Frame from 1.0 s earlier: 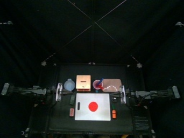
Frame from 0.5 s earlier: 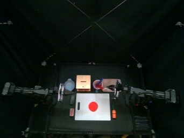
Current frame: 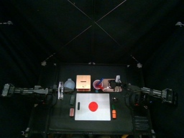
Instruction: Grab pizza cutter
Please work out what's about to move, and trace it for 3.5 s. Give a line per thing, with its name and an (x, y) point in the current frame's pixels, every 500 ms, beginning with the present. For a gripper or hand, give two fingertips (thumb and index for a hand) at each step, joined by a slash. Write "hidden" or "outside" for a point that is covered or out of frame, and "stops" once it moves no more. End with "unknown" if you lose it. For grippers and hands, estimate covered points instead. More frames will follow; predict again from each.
hand on the right: outside outside outside (117, 137)/(120, 135) (118, 137)/(117, 135) (117, 137)/(115, 135) (116, 137)/(114, 136) (116, 137)/(115, 136)
robot's left gripper: (73, 91)/(73, 91) (73, 90)/(73, 90) (73, 89)/(73, 89) (73, 89)/(73, 89) (73, 87)/(73, 87) (73, 87)/(73, 87) stops
robot's right gripper: (108, 82)/(108, 82) (107, 81)/(107, 81) (107, 80)/(107, 80) (105, 79)/(105, 79) (105, 81)/(103, 76) (103, 81)/(101, 77) (102, 82)/(100, 78) (102, 81)/(101, 79)

